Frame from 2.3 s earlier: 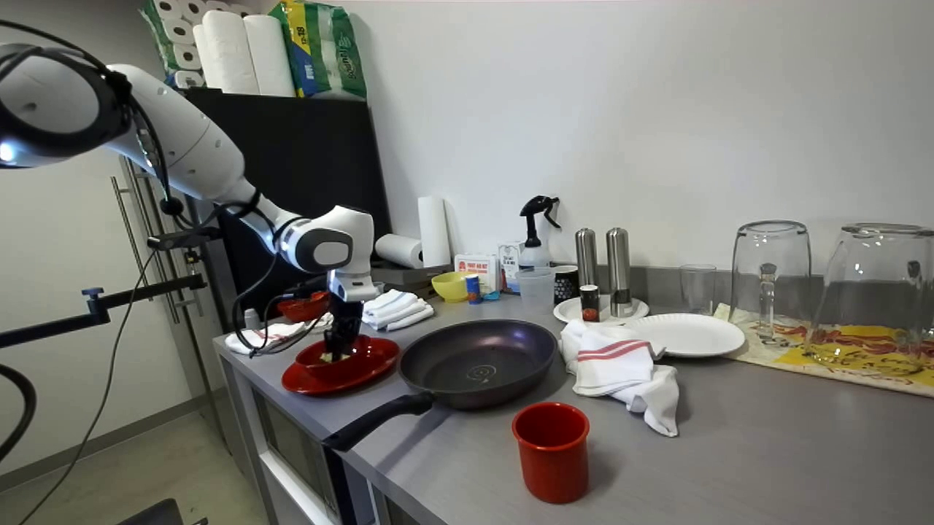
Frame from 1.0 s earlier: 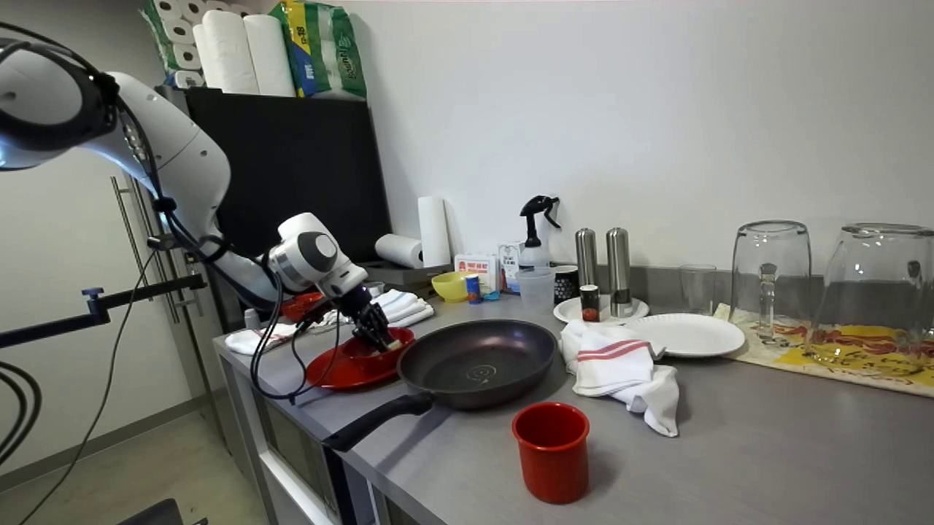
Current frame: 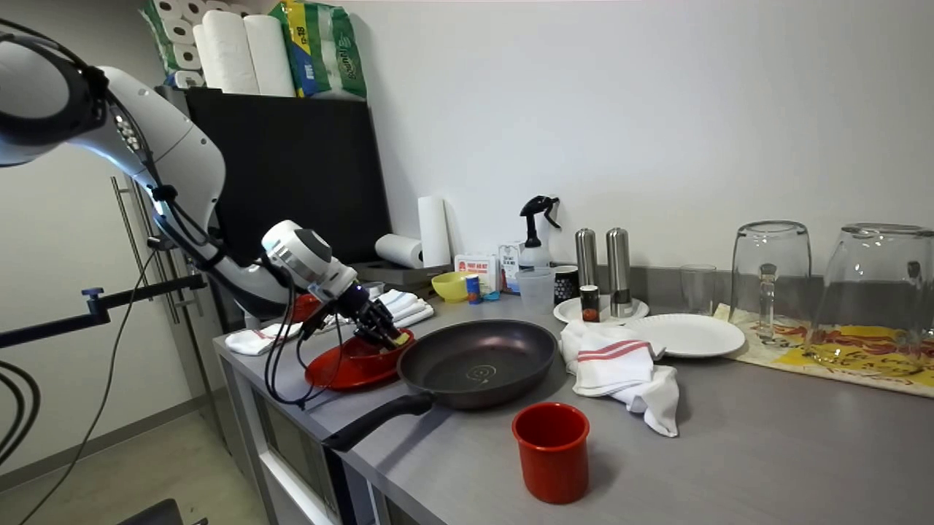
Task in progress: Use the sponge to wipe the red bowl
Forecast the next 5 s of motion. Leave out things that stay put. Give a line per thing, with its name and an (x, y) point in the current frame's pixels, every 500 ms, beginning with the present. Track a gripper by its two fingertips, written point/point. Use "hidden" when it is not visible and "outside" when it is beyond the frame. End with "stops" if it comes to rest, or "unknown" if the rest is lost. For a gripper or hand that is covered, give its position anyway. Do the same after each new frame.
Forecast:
yellow-green sponge: (394, 341) (381, 345) (367, 348) (354, 352) (342, 359) (332, 366) (346, 358) (362, 349) (388, 335) (395, 330) (376, 336)
red bowl: (379, 350) (371, 352) (363, 354) (354, 356) (339, 361) (326, 366) (341, 359) (355, 353) (375, 346) stops
red plate: (360, 365) (354, 366) (348, 367) (341, 368) (335, 370) (329, 372) (330, 372) (338, 369) (359, 361) stops
gripper: (397, 348)/(401, 337) (393, 360)/(399, 349) (378, 364)/(385, 354) (360, 368)/(368, 359) (344, 374)/(353, 367) (336, 377)/(347, 371) (349, 369)/(357, 362) (367, 358)/(374, 348) (392, 340)/(396, 328) (399, 334)/(403, 321) (372, 351)/(380, 338)

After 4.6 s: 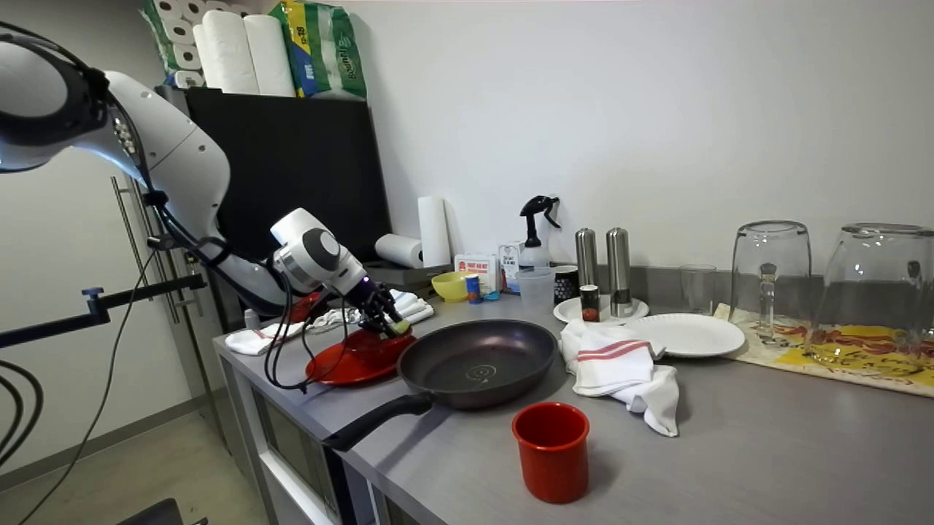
yellow-green sponge: (395, 330) (371, 337) (357, 343) (347, 348) (336, 355) (332, 361) (333, 364) (338, 367) (343, 370) (342, 363) (363, 347)
red bowl: (379, 346) (373, 345) (367, 345) (358, 349) (346, 355) (340, 360) (341, 361) (346, 362) (352, 363) (352, 360) (360, 353)
gripper: (397, 335)/(401, 322) (368, 352)/(376, 339) (361, 354)/(371, 341) (351, 360)/(362, 350) (339, 366)/(350, 357) (335, 369)/(345, 363) (336, 371)/(346, 366) (344, 375)/(352, 373) (350, 375)/(357, 374) (348, 370)/(356, 366) (366, 352)/(375, 344)

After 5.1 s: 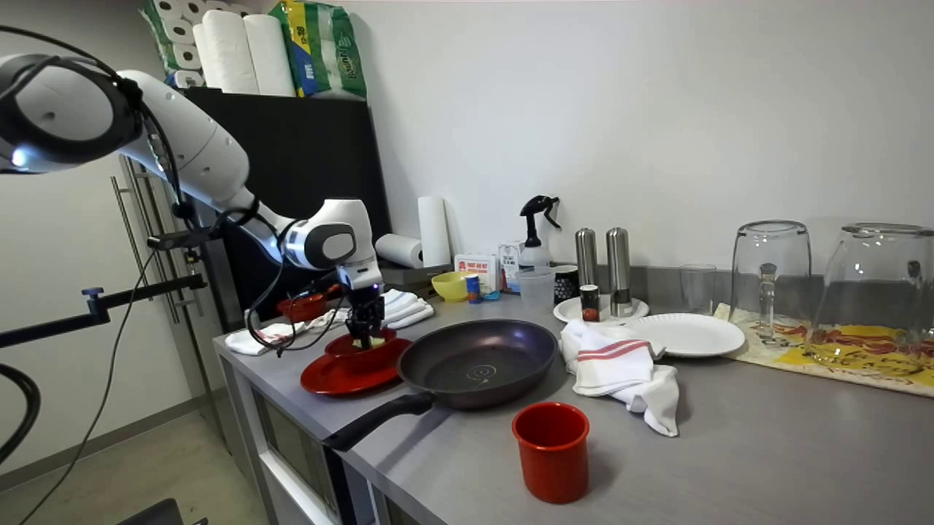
yellow-green sponge: (369, 343) (370, 344) (365, 349) (347, 355) (358, 352) (371, 348) (382, 344) (379, 344) (377, 344) (372, 345) (364, 347)
red bowl: (362, 351) (365, 350) (362, 351) (344, 358) (353, 356) (364, 353) (374, 350) stops
red plate: (358, 369) (359, 368) (355, 369) (338, 377) (344, 374) (352, 370) (359, 366) (363, 364) stops
gripper: (370, 350)/(379, 341) (372, 354)/(382, 344) (368, 360)/(378, 351) (351, 366)/(362, 359) (346, 368)/(357, 361) (361, 363)/(372, 354) (388, 353)/(395, 341) (403, 341)/(409, 328) (395, 345)/(401, 332) (374, 358)/(382, 346) (366, 358)/(375, 347)

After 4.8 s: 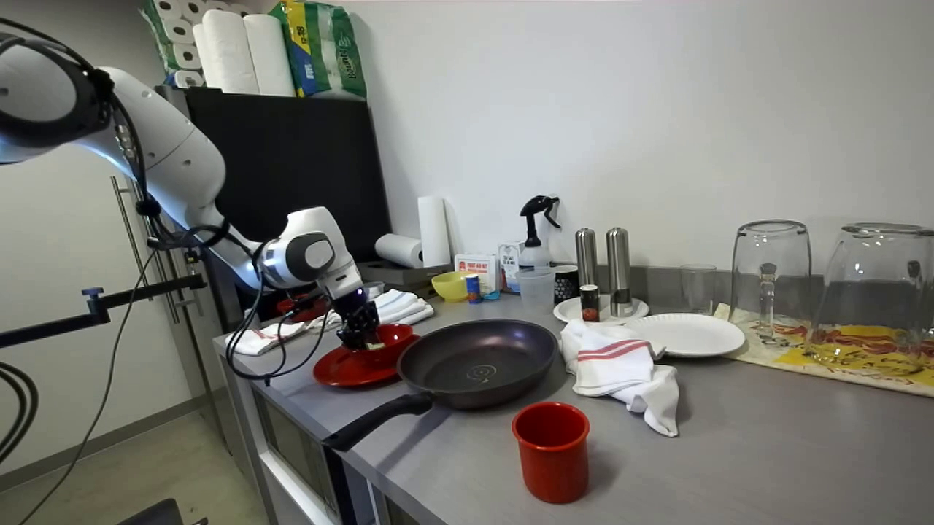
yellow-green sponge: (368, 346) (358, 348) (353, 345) (349, 323) (341, 321) (340, 352) (361, 383) (372, 395) stops
gripper: (370, 357)/(378, 346) (359, 358)/(368, 348) (353, 355)/(362, 346) (354, 322)/(360, 313) (346, 318)/(347, 312) (344, 356)/(347, 347) (362, 392)/(371, 380) (373, 407)/(388, 393) (357, 415)/(384, 394) (341, 383)/(370, 361) (330, 350)/(353, 330)

